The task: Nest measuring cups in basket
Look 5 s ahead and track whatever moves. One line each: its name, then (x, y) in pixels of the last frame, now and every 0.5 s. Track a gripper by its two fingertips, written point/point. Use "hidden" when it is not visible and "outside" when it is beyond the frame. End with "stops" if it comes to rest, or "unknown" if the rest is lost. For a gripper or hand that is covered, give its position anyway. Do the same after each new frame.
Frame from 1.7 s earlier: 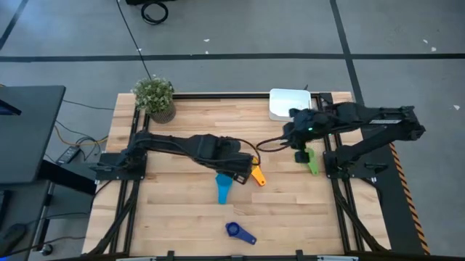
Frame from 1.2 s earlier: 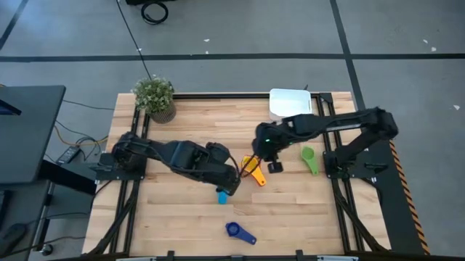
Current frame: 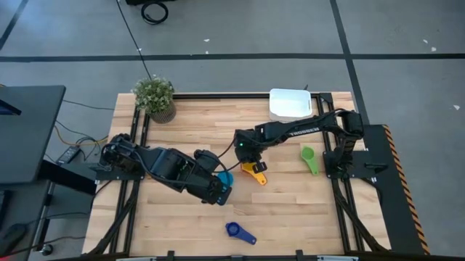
yellow measuring cup: (254, 169) (253, 169) (253, 167) (256, 162) stops
robot's right gripper: (246, 160)/(244, 156) (245, 156)/(244, 154) (246, 156)/(245, 155) (246, 153)/(245, 152) (252, 152)/(252, 149) (269, 152)/(267, 148) (270, 155)/(267, 150) (268, 152)/(268, 151) (265, 156)/(262, 148) (267, 158)/(264, 150) (265, 160)/(263, 152)

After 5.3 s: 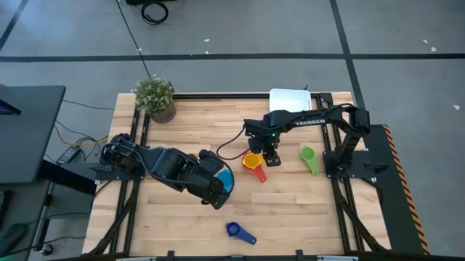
red measuring cup: (254, 166) (253, 166) (253, 166) (253, 166) (253, 166) (253, 166) (253, 166) (253, 166) (253, 166) (251, 157) (252, 155)
robot's right gripper: (266, 161)/(264, 154) (265, 161)/(264, 153) (265, 159)/(265, 156) (265, 157)/(265, 153) (269, 164)/(266, 156) (267, 167)/(266, 160) (265, 165)/(264, 159) (266, 171)/(265, 166) (268, 173)/(267, 170) (267, 172)/(267, 172) (267, 169)/(267, 169)

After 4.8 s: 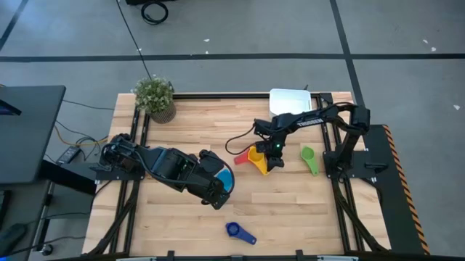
yellow measuring cup: (258, 159) (264, 156) (277, 168) (283, 186) (282, 192) stops
robot's left gripper: (216, 180)/(220, 184) (216, 180)/(220, 184) (213, 179)/(216, 183) (212, 180)/(215, 185) (212, 181)/(215, 185) (212, 181)/(215, 185) (204, 188)/(208, 191) (216, 197)/(217, 198) (226, 187)/(229, 188) (230, 179)/(235, 182) (230, 182)/(235, 186)
robot's right gripper: (267, 171)/(267, 171) (269, 165)/(269, 165) (293, 172)/(293, 172) (296, 196)/(296, 196) (297, 199)/(297, 198) (298, 197)/(297, 195) (286, 171)/(285, 168) (290, 158)/(289, 155) stops

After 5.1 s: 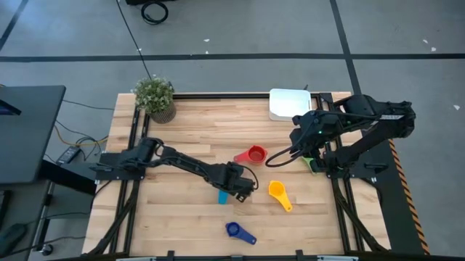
light blue measuring cup: (224, 185) (219, 184) (227, 171) (236, 157) (243, 147) (251, 149) (251, 151) (251, 153) stops
robot's left gripper: (230, 183)/(234, 186) (227, 183)/(227, 184) (243, 164)/(243, 164) (251, 152)/(251, 153) (256, 158)/(256, 159) (259, 156)/(258, 157) (256, 159)/(256, 159) (256, 160)/(255, 162) (254, 159)/(253, 162) (252, 158)/(252, 159) (252, 156)/(251, 158)
robot's right gripper: (292, 158)/(291, 154) (292, 157)/(290, 154) (297, 147)/(296, 144) (304, 137)/(303, 134) (302, 132)/(302, 129) (301, 128)/(301, 124) stops

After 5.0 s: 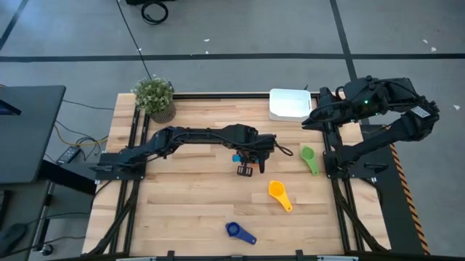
yellow measuring cup: (280, 194) (280, 194) (280, 194) (280, 194) (280, 194) (278, 194) (274, 194) (270, 194) (260, 178) (249, 155) (250, 156)
robot's left gripper: (252, 156)/(251, 158) (245, 150)/(245, 150) (218, 149)/(218, 149) (204, 153)/(204, 153) (203, 154)/(203, 154) (203, 153)/(203, 154) (203, 153)/(203, 154) (203, 153)/(203, 153) (205, 146)/(205, 146) (205, 142)/(205, 142) (205, 141)/(205, 141)
robot's right gripper: (302, 128)/(302, 125) (311, 139)/(311, 138) (300, 145)/(300, 145) (292, 174)/(294, 172) (284, 182)/(288, 177) (280, 186)/(283, 181) (276, 188)/(277, 186) (273, 187)/(273, 186) (261, 165)/(262, 164) (261, 150)/(261, 150) (263, 154)/(263, 154)

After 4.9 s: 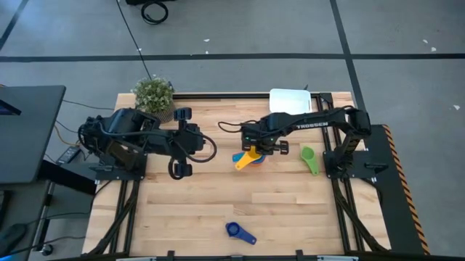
robot's left gripper: (205, 141)/(205, 142) (205, 137)/(205, 137) (205, 134)/(205, 134) (205, 134)/(205, 134) (205, 134)/(205, 134) (205, 134)/(205, 134) (205, 134)/(205, 134) (206, 133)/(206, 133) (215, 135)/(215, 135) (258, 164)/(258, 164) (263, 175)/(263, 175)
robot's right gripper: (261, 154)/(261, 154) (261, 155)/(261, 155) (260, 155)/(264, 155) (262, 154)/(262, 154) (259, 153)/(262, 153) (257, 151)/(261, 151) (259, 150)/(263, 150) (266, 142)/(270, 142) (279, 132)/(282, 129) (292, 127)/(293, 123) (292, 127)/(294, 123)

